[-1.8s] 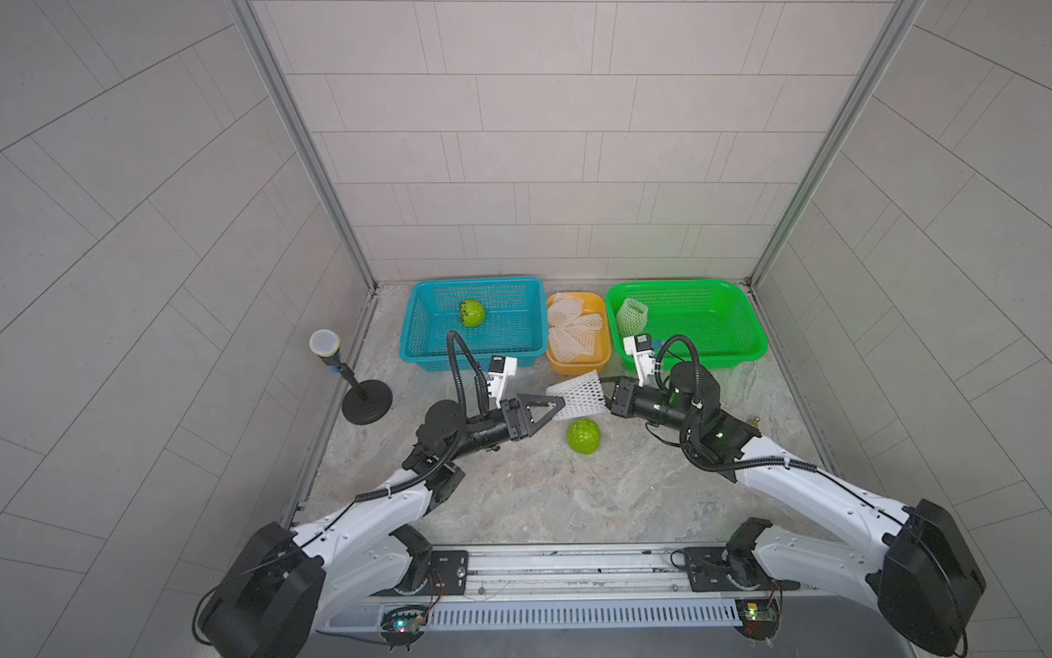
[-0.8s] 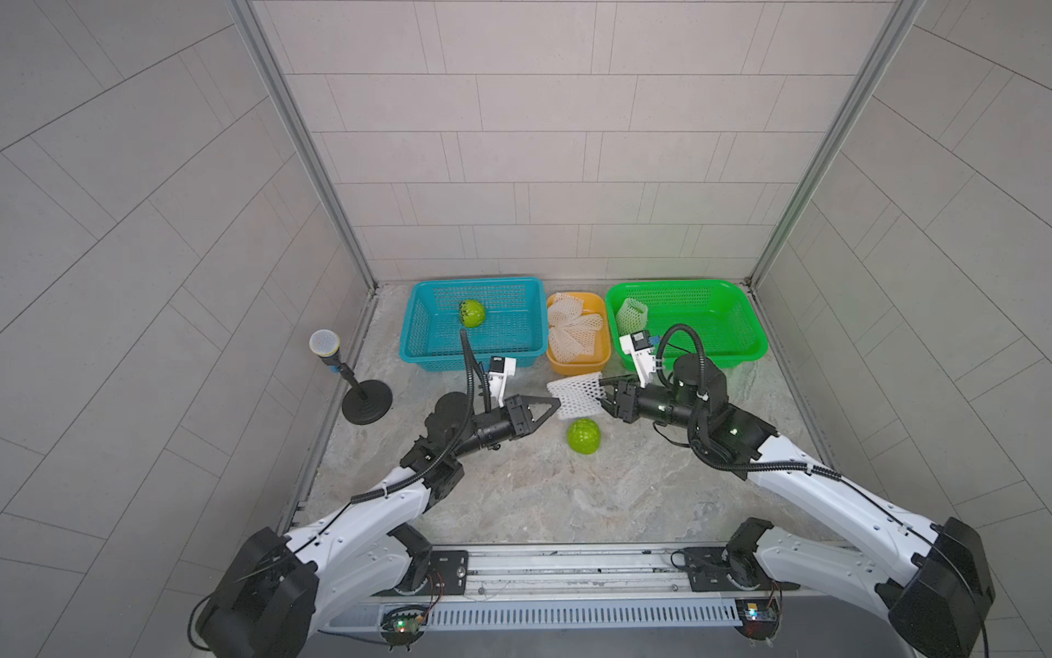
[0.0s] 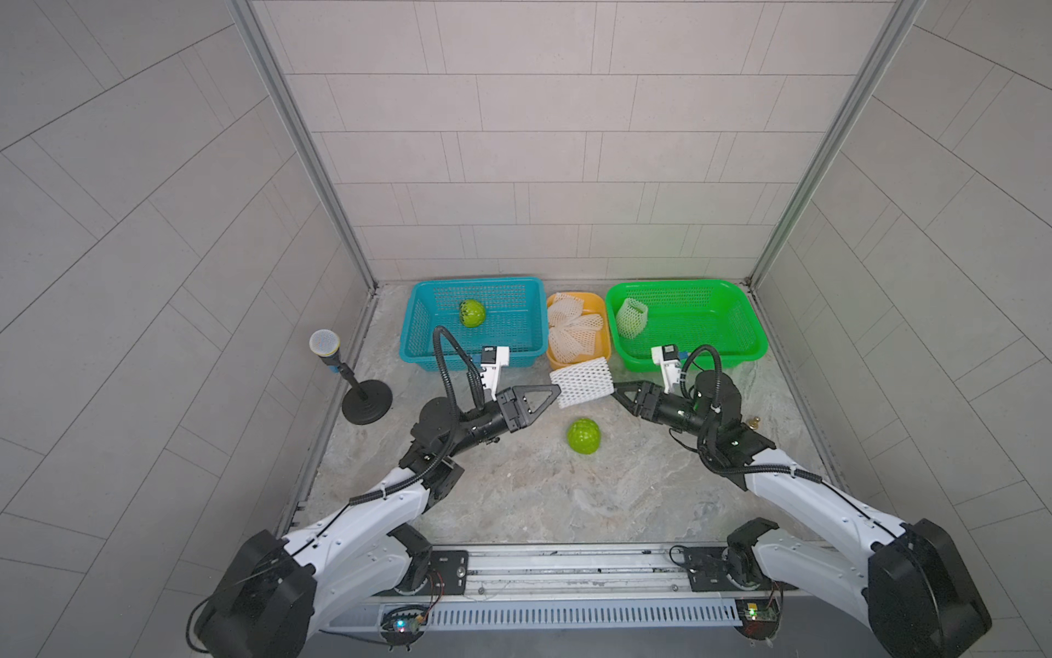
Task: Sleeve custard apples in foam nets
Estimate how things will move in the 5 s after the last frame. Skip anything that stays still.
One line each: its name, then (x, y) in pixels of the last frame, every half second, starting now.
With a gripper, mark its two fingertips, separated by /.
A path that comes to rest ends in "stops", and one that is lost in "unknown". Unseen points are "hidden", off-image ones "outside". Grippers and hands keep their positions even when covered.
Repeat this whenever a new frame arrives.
white foam net: (582, 383) (576, 383) (571, 383) (569, 381) (576, 383) (583, 387) (586, 399) (585, 416) (584, 425) stops
left gripper: (561, 387)/(561, 390) (560, 387)/(560, 390) (559, 387)/(559, 391) (560, 385)/(560, 389) (561, 390)/(561, 394) (562, 397)/(562, 401) (562, 411)/(562, 414) (563, 426)/(563, 429) (564, 431)/(564, 434) stops
right gripper: (612, 385)/(613, 392) (600, 383)/(600, 389) (587, 381)/(588, 386) (587, 375)/(587, 382) (596, 376)/(596, 383) (604, 380)/(604, 386) (608, 393)/(608, 397) (607, 411)/(607, 415) (604, 419)/(604, 423) stops

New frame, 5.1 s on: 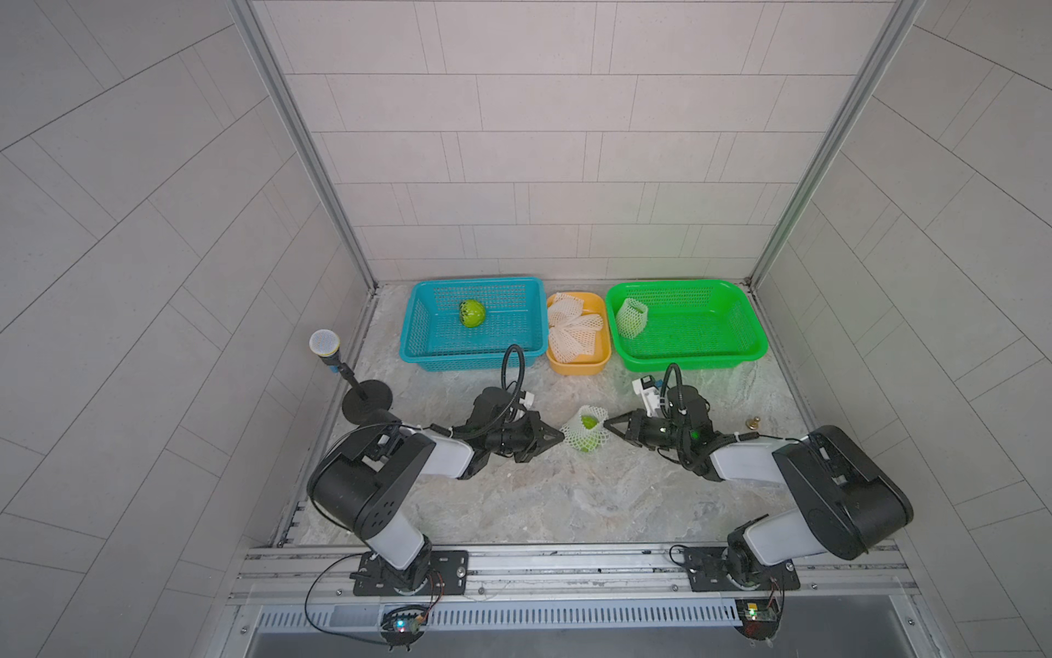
left gripper: (564, 434)/(564, 438) (562, 441)/(562, 444) (565, 444)/(565, 447) (563, 445)/(563, 448) (562, 444)/(562, 448) (562, 441)/(562, 444) (561, 438)/(561, 441) (555, 432)/(546, 439) (543, 437)/(533, 447) (539, 443)/(530, 453) (541, 447)/(531, 456)
right gripper: (603, 421)/(603, 426) (603, 429)/(605, 434) (602, 443)/(603, 447) (601, 439)/(602, 444) (600, 435)/(601, 440) (601, 429)/(601, 435) (602, 423)/(602, 429) (605, 422)/(613, 437) (580, 418)/(588, 440) (566, 418)/(574, 443) (563, 418)/(570, 443)

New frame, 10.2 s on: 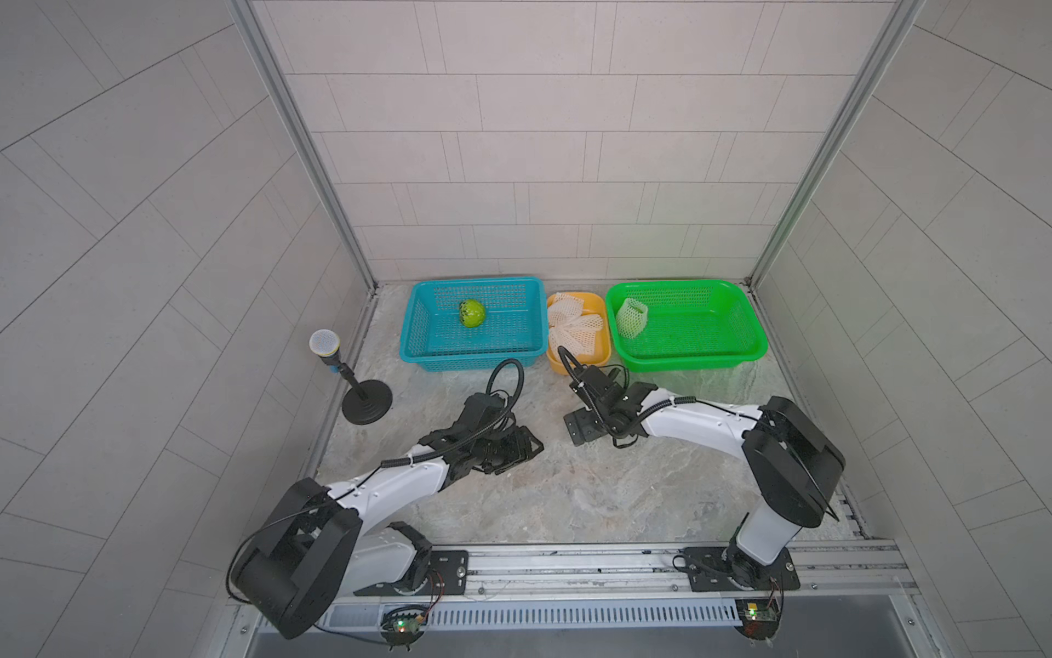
left gripper: (544, 446)/(533, 454) (544, 446)/(533, 454) (544, 446)/(533, 454) (544, 446)/(533, 454) (544, 446)/(533, 454) (544, 446)/(533, 454) (544, 446)/(533, 454) (544, 446)/(533, 454) (544, 446)/(533, 454) (542, 440)/(531, 448) (529, 409)/(524, 416)
right gripper: (565, 418)/(575, 443) (565, 419)/(577, 445) (565, 421)/(577, 447) (564, 423)/(577, 448) (564, 424)/(577, 449) (565, 419)/(577, 445) (567, 414)/(577, 440) (565, 413)/(575, 439) (563, 413)/(572, 438) (563, 413)/(575, 431) (573, 413)/(596, 399)

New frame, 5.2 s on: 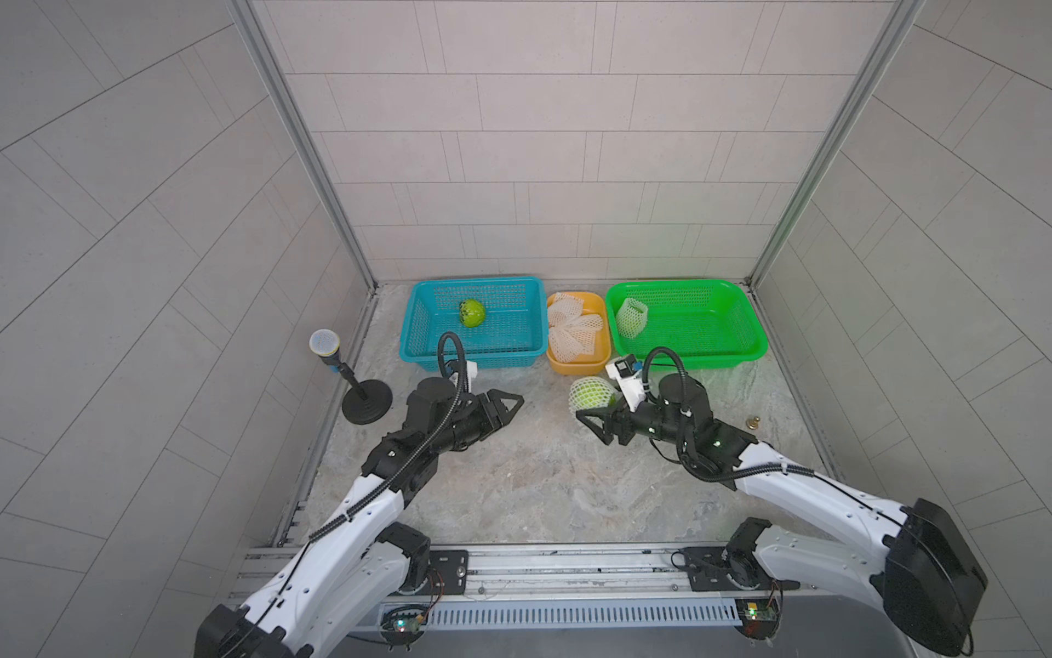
green custard apple: (593, 398) (608, 400) (603, 404) (600, 406) (600, 406) (600, 406) (598, 410) (600, 406) (600, 405) (608, 391) (626, 356)
white foam net: (592, 398) (605, 398) (600, 402) (597, 405) (597, 405) (597, 406) (595, 410) (597, 405) (594, 404) (600, 389) (621, 355)
left gripper: (524, 396)/(521, 403) (546, 375)/(541, 387) (565, 384)/(559, 395) (578, 392)/(573, 402) (580, 394)/(578, 402) (580, 393)/(579, 398) (585, 396)/(582, 403) (582, 398)/(580, 403) (576, 399)/(574, 404) (566, 399)/(564, 404) (551, 397)/(550, 404)
right gripper: (577, 413)/(605, 387) (587, 418)/(620, 385) (583, 424)/(617, 389) (580, 428)/(615, 392) (580, 429)/(615, 392) (579, 429)/(615, 392) (577, 433)/(612, 395) (579, 429)/(615, 392) (580, 427)/(616, 390) (587, 410)/(623, 377) (604, 368)/(638, 346)

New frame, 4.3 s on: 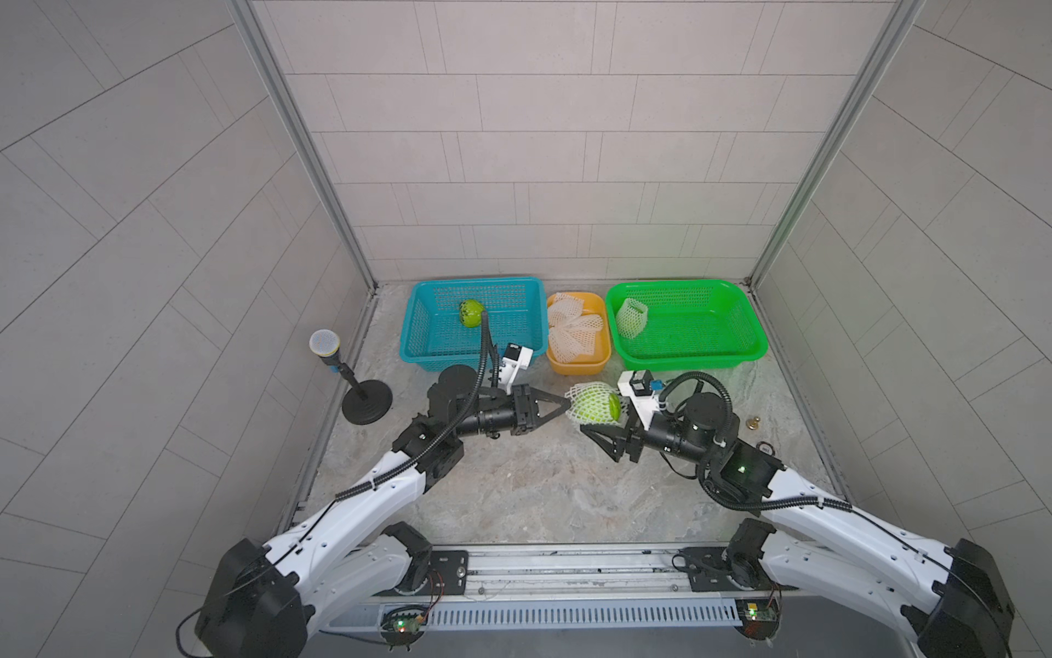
green custard apple: (600, 405) (619, 370) (638, 336) (657, 323) (672, 313) stops
white foam net: (592, 403) (612, 368) (633, 334) (654, 321) (670, 312) stops
left gripper: (572, 400)/(570, 405) (557, 398)/(556, 404) (542, 396)/(541, 403) (542, 400)/(540, 407) (542, 403)/(539, 410) (542, 404)/(537, 412) (541, 404)/(535, 415) (534, 394)/(526, 405) (518, 367)/(505, 378) (501, 340)/(484, 350) (491, 319)/(469, 332)
right gripper: (580, 426)/(616, 390) (598, 385)/(632, 359) (615, 344)/(648, 327) (638, 329)/(662, 312) (656, 318)/(674, 300) (658, 318)/(677, 302) (660, 319)/(679, 305) (655, 328)/(673, 318) (641, 349)/(655, 347) (627, 370)/(637, 376) (618, 386)/(626, 396)

